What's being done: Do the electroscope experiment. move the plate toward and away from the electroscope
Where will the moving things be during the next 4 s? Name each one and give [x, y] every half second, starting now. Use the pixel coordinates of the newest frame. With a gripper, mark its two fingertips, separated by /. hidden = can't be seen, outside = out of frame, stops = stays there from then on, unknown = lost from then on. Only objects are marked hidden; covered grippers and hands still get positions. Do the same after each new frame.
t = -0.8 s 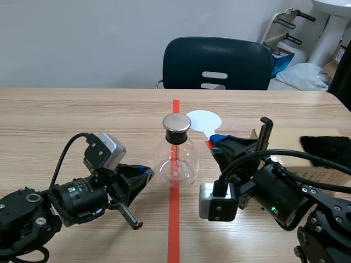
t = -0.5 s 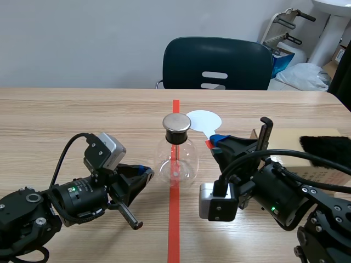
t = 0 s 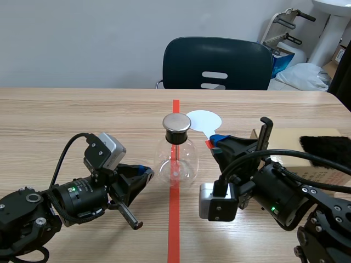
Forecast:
white round plate with handle: [205, 124] [205, 124] [205, 124] [218, 121] [232, 113] [214, 101] [186, 111] [176, 116] [176, 117]
robot's right gripper: [212, 140]/[212, 139] [212, 140]/[212, 139] [212, 140]/[212, 139] [224, 135]/[224, 135] [239, 127]/[240, 126] [225, 117]/[225, 116] [194, 131]/[194, 131] [190, 135]/[190, 134] [190, 136]/[190, 135]

